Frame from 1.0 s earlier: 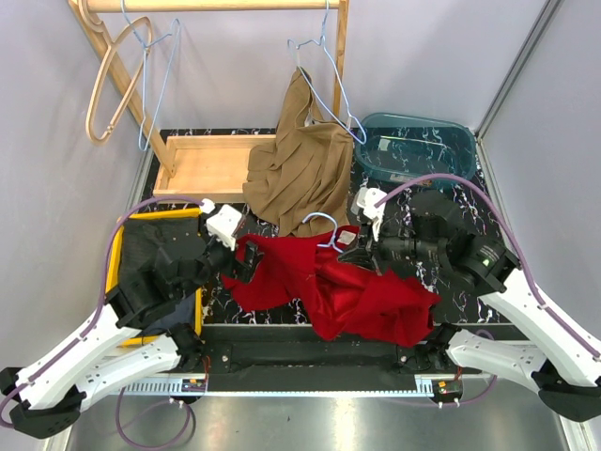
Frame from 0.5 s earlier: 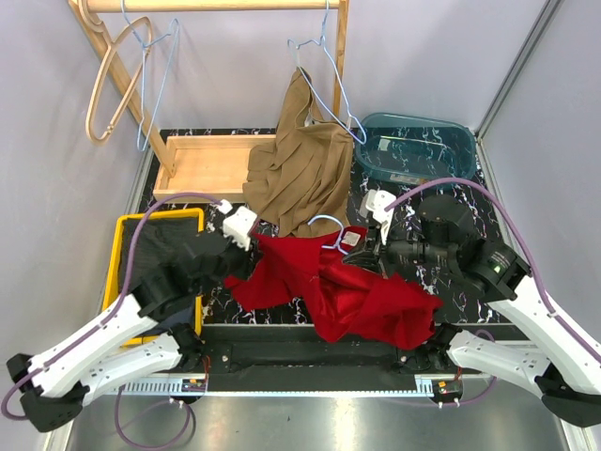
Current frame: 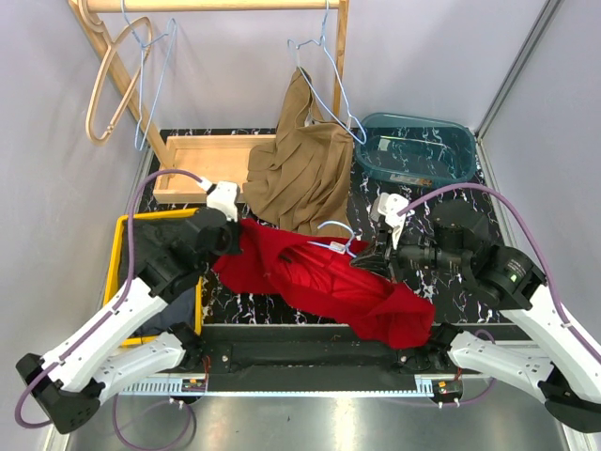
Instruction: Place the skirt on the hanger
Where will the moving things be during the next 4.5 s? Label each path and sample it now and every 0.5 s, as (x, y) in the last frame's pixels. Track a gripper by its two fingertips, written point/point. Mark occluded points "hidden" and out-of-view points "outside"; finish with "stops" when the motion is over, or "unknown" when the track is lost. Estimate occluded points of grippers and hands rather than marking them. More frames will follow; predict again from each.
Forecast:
red skirt: (326, 281) (327, 268) (303, 220) (273, 167) (279, 133) (283, 128) (280, 132) (283, 134) stops
light blue wire hanger: (343, 260) (327, 232) (291, 155) (262, 88) (276, 62) stops
robot's left gripper: (239, 228)/(239, 228) (212, 212)/(247, 217) (178, 210)/(217, 212) (185, 213)/(223, 217) (193, 218)/(229, 223) (195, 221)/(231, 226) (199, 223)/(234, 228) (185, 224)/(221, 223) (188, 231)/(224, 228) (193, 234)/(229, 229)
robot's right gripper: (351, 260)/(351, 260) (340, 237)/(340, 237) (296, 151)/(296, 151) (266, 94)/(266, 94) (283, 58)/(283, 58) (283, 50)/(283, 50) (252, 64)/(284, 56) (308, 61)/(349, 53) (380, 194)/(419, 190) (380, 228)/(416, 229)

